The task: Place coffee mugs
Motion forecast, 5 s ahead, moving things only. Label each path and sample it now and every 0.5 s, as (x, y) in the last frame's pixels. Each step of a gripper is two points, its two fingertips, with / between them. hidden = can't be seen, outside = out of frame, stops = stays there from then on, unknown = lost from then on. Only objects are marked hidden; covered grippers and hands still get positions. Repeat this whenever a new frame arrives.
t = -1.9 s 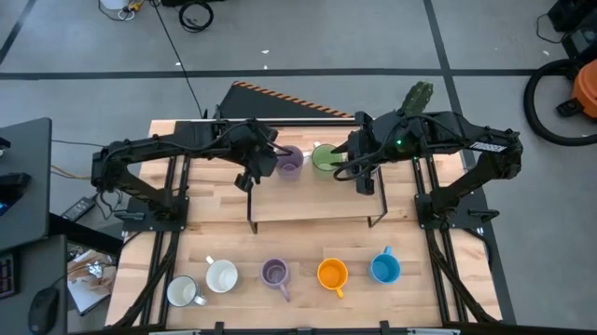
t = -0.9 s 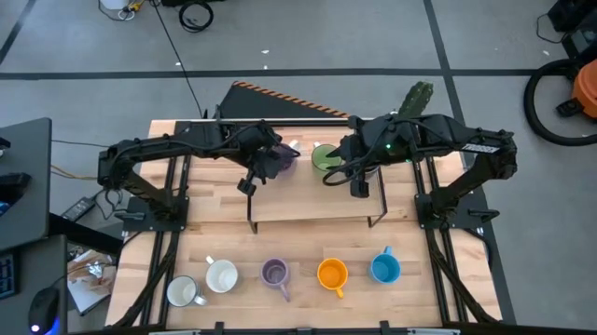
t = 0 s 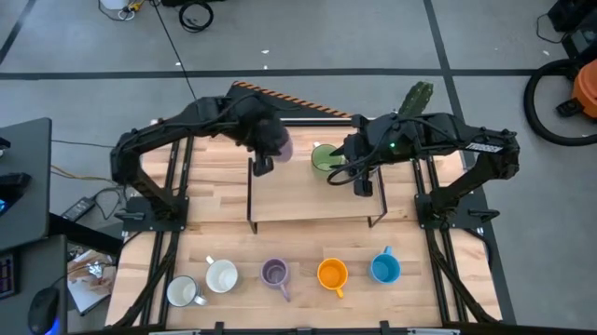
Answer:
purple mug: (278, 146) (286, 153) (293, 162) stops
robot's left gripper: (281, 154)/(281, 155) (290, 159)/(290, 160) (296, 168)/(297, 169) (301, 169)/(301, 170) (304, 169)/(304, 170) (301, 169)/(301, 170) (302, 168)/(303, 176) (302, 162)/(302, 174) (302, 159)/(302, 171) (298, 154)/(298, 164) (276, 159)/(276, 170)
robot's right gripper: (330, 168)/(330, 157) (335, 169)/(335, 158) (334, 169)/(334, 157) (334, 169)/(334, 158) (334, 169)/(334, 158) (334, 169)/(334, 158) (334, 170)/(334, 159) (335, 170)/(334, 159) (335, 170)/(334, 159) (344, 170)/(344, 159) (346, 178)/(347, 166)

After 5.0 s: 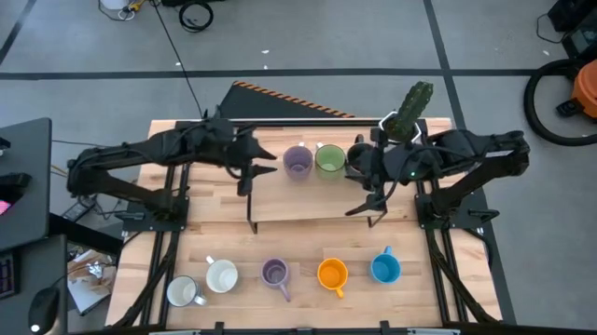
robot's left gripper: (277, 159)/(277, 169) (259, 170)/(259, 180) (249, 181)/(249, 191) (247, 192)/(246, 202) (246, 202)/(244, 212) (246, 210)/(244, 220) (246, 209)/(244, 219) stops
robot's right gripper: (345, 178)/(346, 166) (353, 188)/(353, 177) (354, 193)/(356, 182) (347, 203)/(350, 193) (329, 229)/(331, 219) (323, 252)/(324, 241) (336, 260)/(338, 250) (344, 257)/(346, 247) (343, 278)/(344, 268) (328, 285)/(328, 275) (331, 289)/(330, 278)

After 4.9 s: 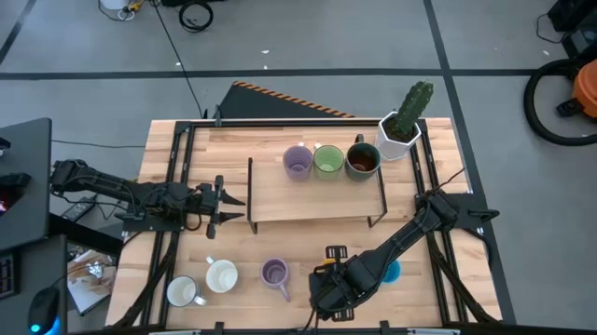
yellow mug: (332, 275) hidden hidden hidden hidden (332, 274) (333, 274) (334, 271) (336, 267) (338, 263) (339, 259)
robot's right gripper: (332, 289)/(331, 279) (334, 288)/(331, 273) (328, 288)/(325, 271) (322, 294)/(319, 277) (322, 295)/(319, 278) (330, 294)/(329, 278) (334, 293)/(333, 279) (336, 288)/(336, 280) (336, 285)/(336, 283) (334, 280)/(335, 277) (336, 277)/(337, 275)

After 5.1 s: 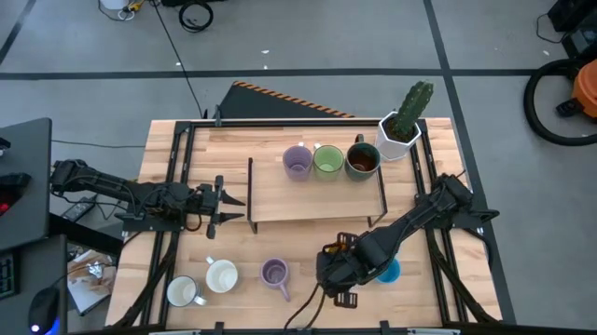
yellow mug: (340, 258) (365, 231) (362, 214) (364, 207) (374, 197) (371, 197) stops
robot's right gripper: (337, 277)/(337, 274) (357, 258)/(357, 255) (355, 230)/(356, 228) (356, 225)/(357, 223) (372, 214)/(372, 211) (365, 213)/(366, 211) (367, 214)/(367, 211) (366, 211)/(367, 207) (360, 209)/(364, 200) (358, 202)/(363, 195) (356, 197)/(361, 190)

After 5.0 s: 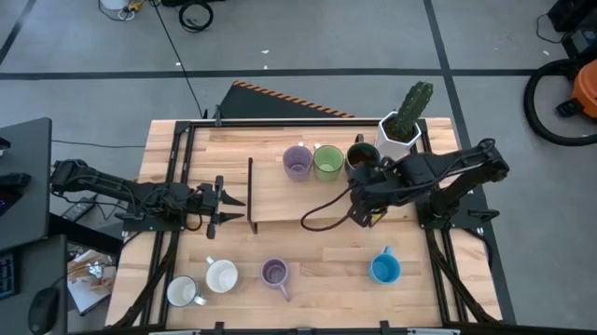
robot's right gripper: (356, 197)/(361, 190) (350, 198)/(354, 189) (336, 243)/(337, 234) (345, 260)/(348, 251) (374, 262)/(378, 254) (382, 281)/(386, 273) (362, 293)/(366, 285) (323, 289)/(324, 280) (301, 285)/(299, 275) (288, 266)/(286, 256) (303, 243)/(303, 234)

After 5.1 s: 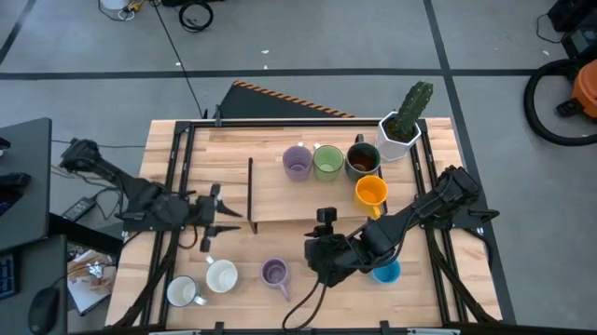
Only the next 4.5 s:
purple mug: (275, 274) (275, 274) (275, 274) (275, 274) (275, 274) (275, 274) (276, 274) (282, 272) (297, 268) (314, 270)
robot's left gripper: (243, 217)/(241, 227) (244, 253)/(241, 263) (250, 266)/(247, 277) (255, 265)/(252, 276) (266, 278)/(261, 288) (272, 278)/(267, 287) (271, 276)/(266, 284) (270, 278)/(268, 280) (285, 278)/(283, 280) (302, 279)/(300, 281)
robot's right gripper: (306, 243)/(306, 234) (312, 242)/(313, 233) (314, 242)/(314, 233) (323, 229)/(324, 219) (324, 225)/(324, 216) (324, 225)/(325, 215) (323, 227)/(324, 217) (324, 232)/(325, 223) (328, 249)/(328, 240) (337, 248)/(338, 238)

